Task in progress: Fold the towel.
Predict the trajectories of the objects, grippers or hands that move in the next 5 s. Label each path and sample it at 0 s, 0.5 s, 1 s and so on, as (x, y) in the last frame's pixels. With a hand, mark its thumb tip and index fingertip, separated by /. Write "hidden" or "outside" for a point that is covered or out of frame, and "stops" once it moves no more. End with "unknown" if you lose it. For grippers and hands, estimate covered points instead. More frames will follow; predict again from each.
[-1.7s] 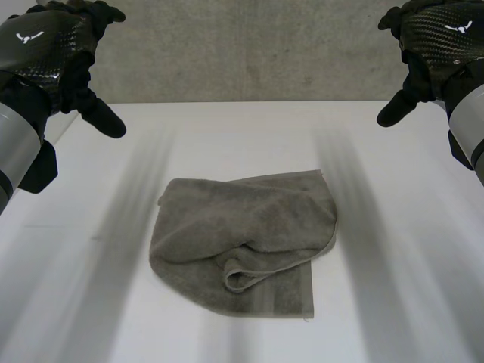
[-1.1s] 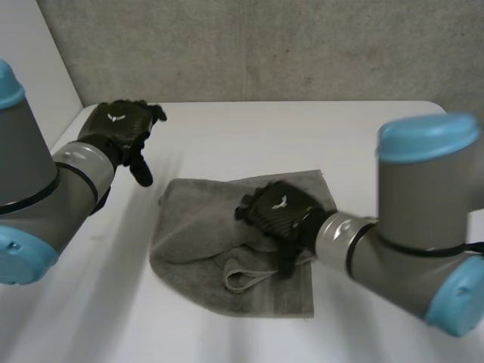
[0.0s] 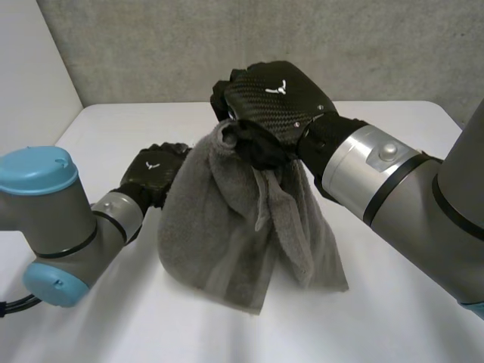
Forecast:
gray towel: (246, 222) (250, 213) (255, 204) (237, 222) (232, 230) (229, 232) (229, 232) (227, 228) (225, 212) (228, 187) (204, 185)
left robot hand: (178, 197)/(192, 153) (174, 183)/(186, 147) (171, 168)/(180, 140) (172, 178)/(180, 153) (162, 190)/(169, 167) (145, 190)/(152, 168) (149, 192)/(155, 170) (149, 193)/(155, 171) (141, 185)/(148, 162) (114, 147)/(123, 121) (123, 100)/(131, 76)
right robot hand: (228, 135)/(221, 117) (256, 125)/(245, 103) (283, 115)/(270, 90) (323, 163)/(311, 102) (318, 255)/(296, 199) (284, 307)/(261, 268) (278, 306)/(255, 271) (274, 275)/(256, 250) (308, 202)/(293, 174) (410, 104)/(400, 78) (396, 64)/(390, 39)

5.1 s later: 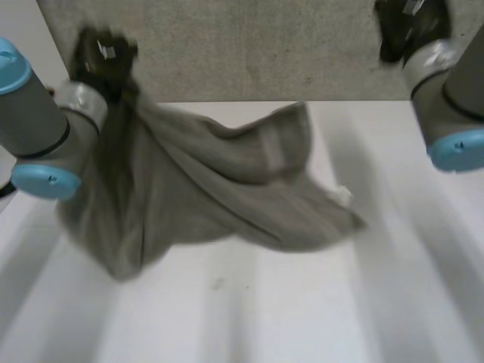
gray towel: (197, 185) (167, 166) (144, 156) (149, 182) (156, 209) (159, 215) (161, 221) (179, 224) (209, 223) (233, 223) (239, 222)
left robot hand: (127, 90)/(134, 67) (112, 96)/(119, 69) (95, 93)/(103, 62) (80, 67)/(89, 31) (90, 89)/(100, 51) (93, 99)/(103, 61) (96, 109)/(105, 72) (109, 148)/(119, 106) (130, 205)/(140, 156) (147, 249)/(157, 196) (147, 237)/(161, 196)
right robot hand: (387, 58)/(383, 34) (345, 141)/(331, 99) (296, 207)/(273, 152) (236, 216)/(205, 160) (221, 236)/(200, 178) (209, 246)/(189, 191) (197, 255)/(178, 205) (226, 254)/(207, 212) (283, 247)/(263, 213) (331, 237)/(312, 211) (348, 222)/(332, 198)

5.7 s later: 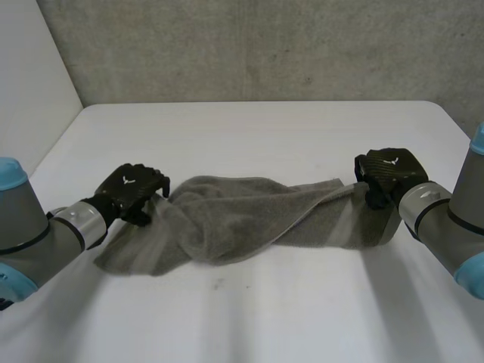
gray towel: (247, 221) (244, 174) (243, 93) (242, 171) (244, 175) (253, 222) (252, 213) (253, 208) (256, 209) (271, 211) (309, 216)
left robot hand: (147, 221)/(166, 195) (139, 138)/(147, 118) (107, 91)/(116, 69) (115, 195)/(123, 180) (112, 192)/(119, 177) (92, 256)/(107, 234) (117, 205)/(126, 187) (135, 178)/(147, 153) (133, 191)/(154, 140) (123, 208)/(146, 138) (126, 221)/(148, 151)
right robot hand: (371, 201)/(361, 181) (369, 107)/(359, 86) (365, 97)/(353, 73) (359, 222)/(347, 205) (375, 221)/(368, 206) (430, 251)/(402, 227) (393, 200)/(376, 178) (369, 165)/(359, 137) (376, 188)/(360, 145) (389, 231)/(365, 182) outside

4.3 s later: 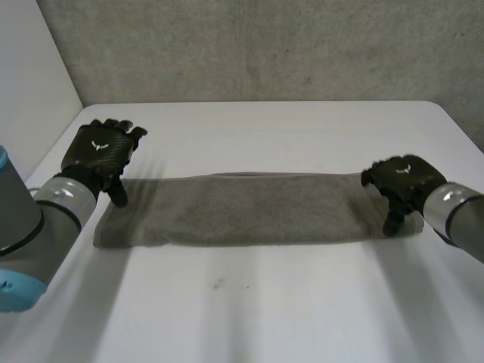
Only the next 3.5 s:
gray towel: (256, 209) (294, 214) (332, 219) (321, 219) (299, 218) (285, 219) (273, 220) (261, 222)
left robot hand: (122, 203)/(144, 132) (125, 216)/(147, 146) (128, 229)/(150, 159) (128, 232)/(150, 161) (128, 231)/(150, 160) (133, 224)/(154, 151) (140, 215)/(159, 140) (147, 206)/(165, 129)
right robot hand: (389, 231)/(365, 182) outside outside outside (233, 242)/(214, 203) (234, 249)/(211, 211) (236, 259)/(208, 222) (237, 268)/(204, 232)

